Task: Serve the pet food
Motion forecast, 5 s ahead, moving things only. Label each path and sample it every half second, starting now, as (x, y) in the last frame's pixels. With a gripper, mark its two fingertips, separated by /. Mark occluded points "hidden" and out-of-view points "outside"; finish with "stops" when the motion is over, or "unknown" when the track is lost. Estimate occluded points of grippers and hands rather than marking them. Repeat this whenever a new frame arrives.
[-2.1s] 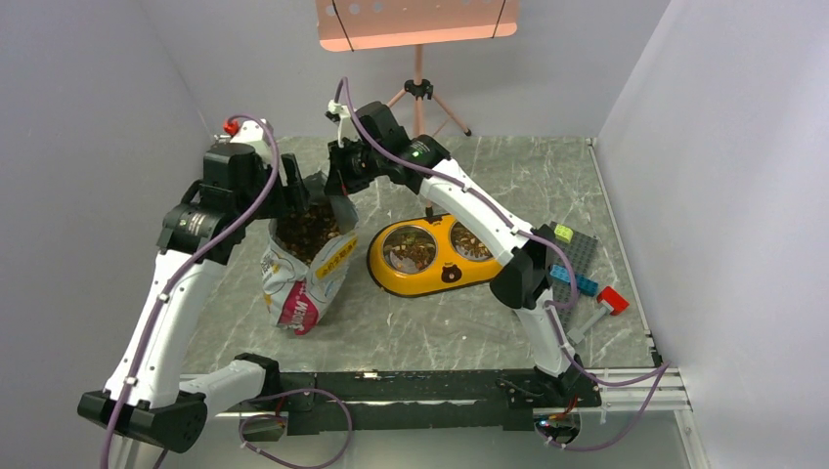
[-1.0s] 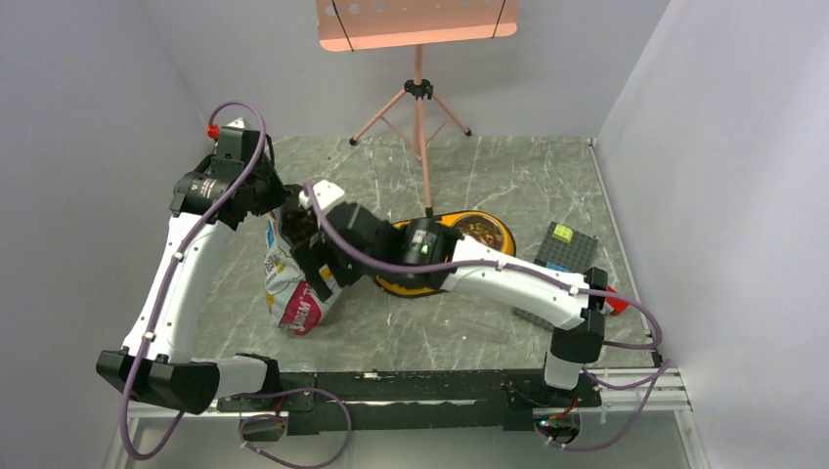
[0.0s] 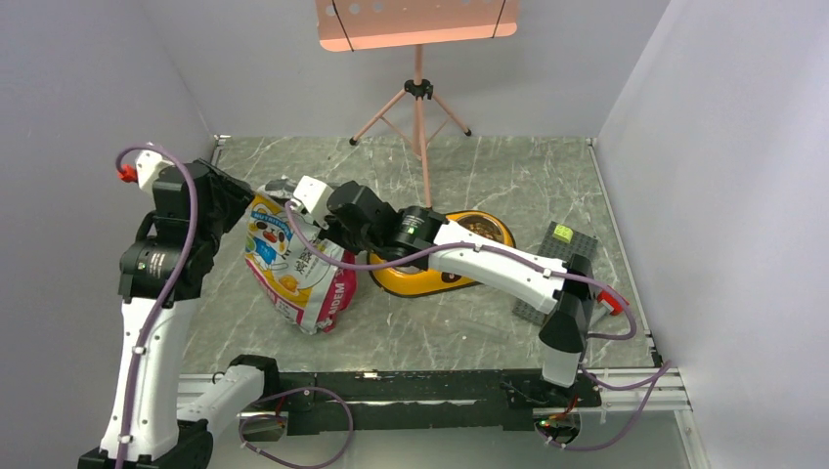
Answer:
pet food bag: (298, 262) (298, 260) (304, 253) (311, 242) (312, 250) (312, 254) (313, 254) (313, 257) (309, 261) stops
robot's left gripper: (231, 203)/(247, 184) (246, 185)/(269, 179) (276, 176)/(285, 175) (263, 167)/(263, 167) (216, 206)/(234, 185) (214, 202)/(247, 168) (255, 207)/(261, 201) (260, 202)/(260, 202) (243, 213)/(243, 213) stops
robot's right gripper: (340, 227)/(340, 227) (341, 228)/(341, 228) (346, 228)/(346, 228) (353, 205)/(353, 205) (342, 248)/(342, 248) (346, 247)/(346, 247) (346, 250)/(346, 250) (350, 249)/(350, 249) (355, 259)/(358, 252) (289, 258)/(306, 216) (312, 244)/(312, 244)

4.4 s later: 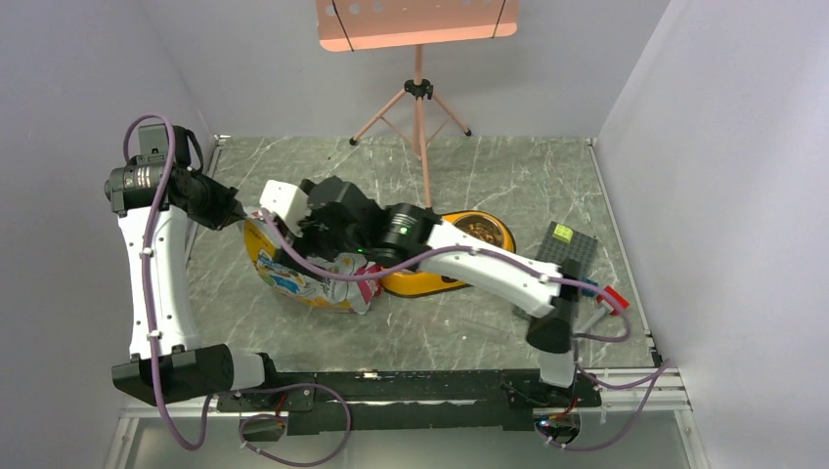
robot's left gripper: (242, 214)/(242, 214) (240, 216)/(240, 216) (252, 241)/(264, 217) (274, 231)/(274, 231) (269, 234)/(269, 234) (253, 220)/(253, 220) (251, 220)/(251, 220) (281, 233)/(288, 220) (287, 230)/(287, 230) (300, 232)/(300, 232) (292, 237)/(292, 237)
robot's right gripper: (296, 260)/(313, 216) (311, 243)/(311, 242) (315, 245)/(315, 245) (326, 251)/(328, 244) (340, 251)/(341, 250) (354, 255)/(354, 255) (377, 261)/(377, 261) (358, 276)/(368, 253) (309, 242)/(310, 241) (313, 250)/(318, 237) (338, 247)/(338, 246)

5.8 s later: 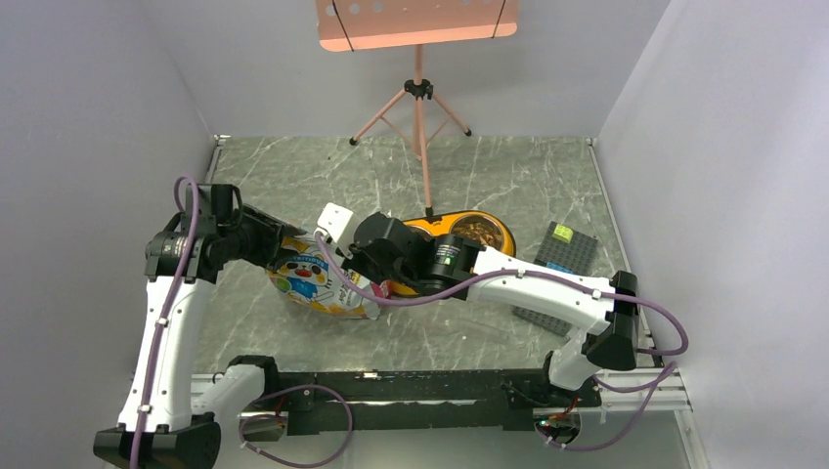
robot's left gripper: (298, 251)/(304, 233) (310, 240)/(310, 240) (305, 241)/(305, 241) (275, 233)/(279, 221) (268, 228)/(268, 228) (273, 231)/(273, 231) (271, 240)/(278, 215) (299, 243)/(301, 234) (303, 241)/(303, 241) stops
robot's right gripper: (358, 254)/(358, 254) (355, 260)/(360, 251) (319, 250)/(323, 243) (323, 250)/(323, 250) (336, 249)/(337, 246) (349, 254)/(349, 254) (354, 259)/(354, 259) (348, 261)/(348, 261) (313, 259)/(319, 246) (310, 249)/(311, 246) (325, 248)/(325, 248)

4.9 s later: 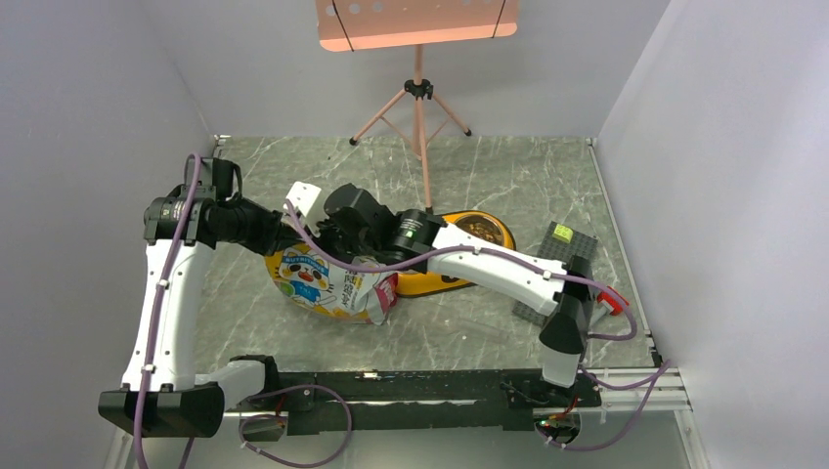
pet food bag: (332, 276) (330, 273) (329, 272) (329, 272) (329, 271) (329, 269) (328, 267) (335, 258) (343, 251) (351, 245) (351, 242)
robot's left gripper: (302, 237)/(302, 237) (275, 230)/(287, 203) (256, 212)/(277, 195) (252, 222)/(269, 205) (268, 215)/(270, 212) (270, 212)/(270, 212) (279, 193)/(279, 193) (260, 133)/(284, 125) (286, 187)/(306, 186) (319, 215)/(342, 221) (321, 229)/(344, 231)
robot's right gripper: (321, 246)/(321, 246) (358, 247)/(361, 241) (364, 267)/(369, 254) (363, 266)/(369, 251) (362, 269)/(372, 246) (312, 235)/(317, 228) (312, 231)/(312, 231) (335, 208)/(335, 208) (364, 192)/(364, 192) (354, 193)/(354, 193) (330, 166)/(338, 168)

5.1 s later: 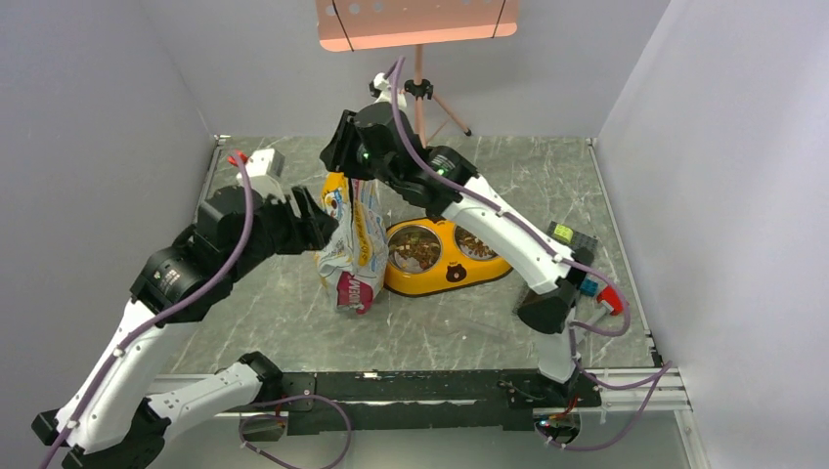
robot's left gripper: (309, 221)/(337, 220) (314, 183)/(341, 174) (329, 163)/(354, 157) (344, 150)/(348, 150) (340, 150)/(340, 150) (338, 150)/(338, 150) (335, 151)/(335, 151) (328, 166)/(348, 159) (332, 168)/(351, 161) (324, 185)/(340, 176) (346, 189)/(350, 188)
robot's right gripper: (325, 154)/(342, 158) (354, 181)/(384, 180) (343, 200)/(374, 194) (341, 193)/(362, 189) (346, 192)/(346, 192) (344, 195)/(346, 195) (341, 205)/(351, 202) (341, 211)/(341, 211) stops

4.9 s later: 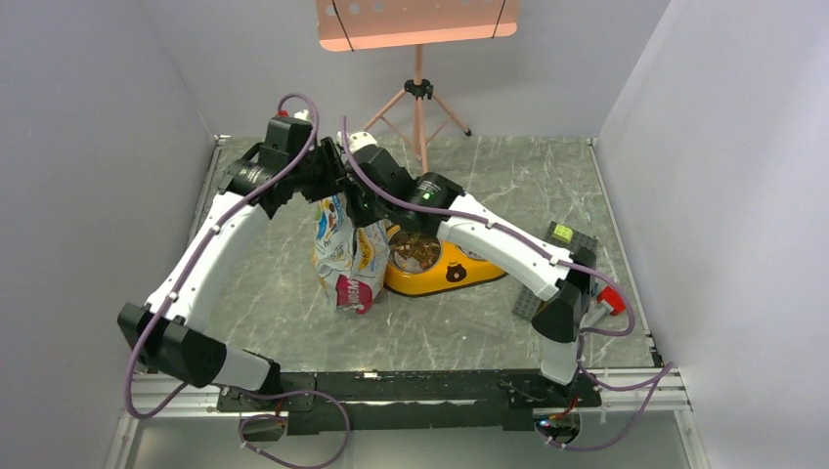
pet food bag: (351, 246) (348, 247) (346, 247) (345, 248) (343, 249) (340, 250) (339, 258) (333, 257) (333, 250) (335, 249) (338, 254)
robot's left gripper: (339, 190)/(354, 185) (340, 190)/(340, 190) (336, 190)/(336, 190) (332, 188)/(332, 188) (329, 187)/(329, 187) (329, 188)/(329, 188) (322, 196)/(322, 196) (310, 196)/(310, 196) (291, 159)/(303, 156) (274, 141)/(300, 133) (297, 178)/(321, 169)
robot's right gripper: (349, 212)/(349, 212) (338, 223)/(344, 221) (339, 223)/(340, 222) (342, 243)/(342, 243) (345, 250)/(345, 250) (350, 253)/(350, 253) (349, 257)/(349, 257) (332, 261)/(332, 261) (336, 269)/(337, 268) (326, 265)/(348, 245) (314, 221)/(343, 203)

